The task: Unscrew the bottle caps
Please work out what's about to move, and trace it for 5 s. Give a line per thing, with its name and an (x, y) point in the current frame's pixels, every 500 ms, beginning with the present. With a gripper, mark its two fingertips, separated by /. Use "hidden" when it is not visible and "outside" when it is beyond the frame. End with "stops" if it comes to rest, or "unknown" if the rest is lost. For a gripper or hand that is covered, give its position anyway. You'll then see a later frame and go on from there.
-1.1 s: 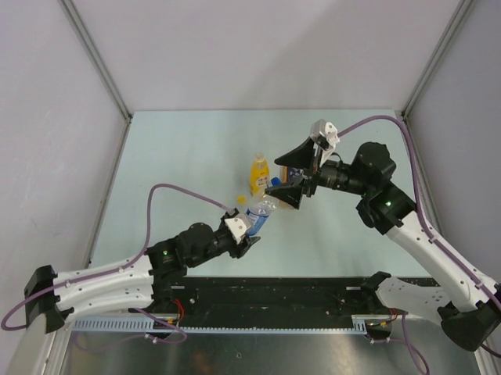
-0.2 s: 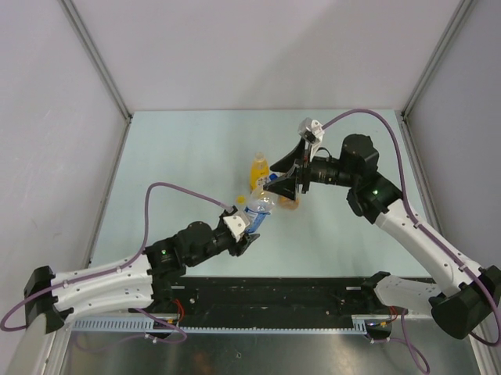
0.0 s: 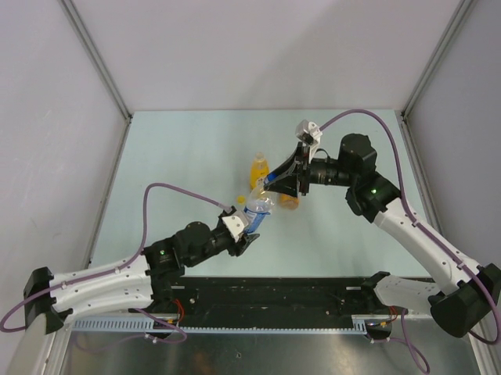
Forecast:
clear bottle with blue label: (256, 211) (257, 211) (259, 212) (259, 212) (260, 212) (259, 213) (259, 213) (260, 212) (261, 211) (263, 210) (271, 199)
blue bottle cap: (270, 178) (272, 178) (279, 179) (280, 179) (294, 228) (295, 242) (303, 232) (301, 228) (295, 227) (290, 225) (289, 225)
robot's left gripper: (249, 219)/(259, 233) (250, 219)/(259, 233) (252, 218)/(261, 233) (251, 218)/(260, 232) (249, 220)/(259, 235) (249, 221)/(258, 235) (249, 221)/(258, 235) (248, 222)/(258, 236) (245, 217)/(262, 242) (244, 213)/(262, 239) (235, 207)/(256, 230)
robot's right gripper: (265, 185)/(267, 177) (267, 183)/(269, 176) (274, 183)/(276, 177) (275, 182)/(279, 172) (280, 173)/(285, 164) (273, 183)/(284, 161) (270, 188)/(279, 167) (271, 185)/(273, 180) (273, 186)/(275, 180) (275, 183)/(278, 177) (283, 172)/(289, 168)

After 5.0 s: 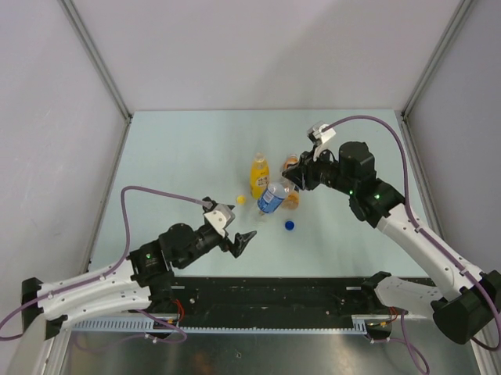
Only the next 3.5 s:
clear bottle with blue label: (272, 198) (287, 178) (309, 170) (327, 181) (323, 187) (321, 185) (345, 186) (355, 190)
robot's right gripper: (285, 171)/(291, 167) (304, 156)/(311, 154) (328, 148)/(336, 147) (340, 157)/(348, 157) (329, 162)/(351, 162) (316, 157)/(344, 157) (315, 154)/(343, 154) (311, 157)/(338, 156)

